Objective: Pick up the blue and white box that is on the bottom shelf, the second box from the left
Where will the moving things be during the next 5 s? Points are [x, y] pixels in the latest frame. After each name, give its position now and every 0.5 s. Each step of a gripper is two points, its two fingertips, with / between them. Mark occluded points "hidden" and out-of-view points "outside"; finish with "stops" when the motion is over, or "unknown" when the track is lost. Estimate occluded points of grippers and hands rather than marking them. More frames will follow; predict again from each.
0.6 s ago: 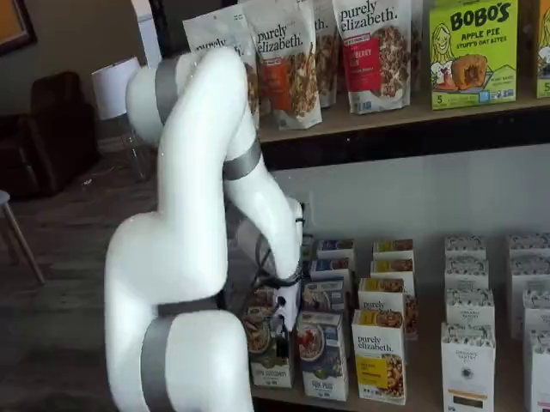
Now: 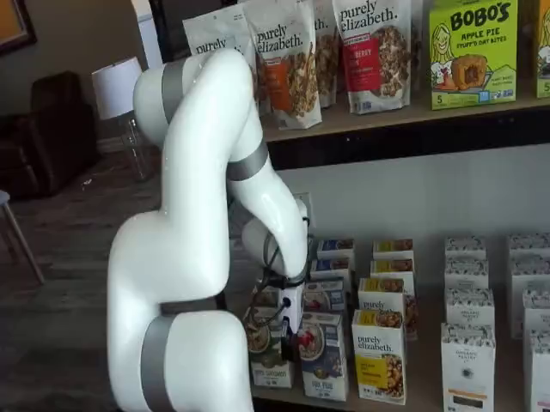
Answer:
gripper: [288, 356]/[296, 327] [291, 353]/[299, 323] [295, 347]/[302, 317] [297, 337]/[304, 309] [301, 334]/[307, 305] [306, 332]/[312, 303] [307, 332]/[313, 304] [308, 333]/[314, 305] [308, 336]/[314, 309] [309, 340]/[315, 314] [311, 342]/[316, 316]

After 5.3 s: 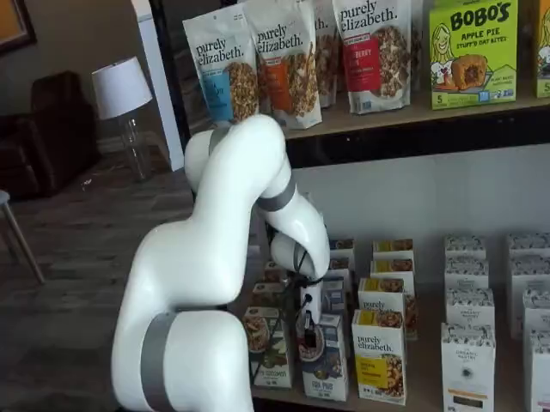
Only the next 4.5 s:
blue and white Flax Plus box: [323, 356] [323, 358] [323, 358] [323, 358] [322, 360] [319, 363] [316, 368] [312, 373] [308, 374] [305, 367]
gripper: [311, 341]/[316, 317] [312, 340]/[316, 319] [313, 340]/[317, 319] [313, 339]/[316, 321] [313, 340]/[316, 324] [310, 342]/[314, 326] [307, 347]/[311, 330] [302, 353]/[306, 334] [297, 352]/[302, 333] [295, 343]/[300, 323]

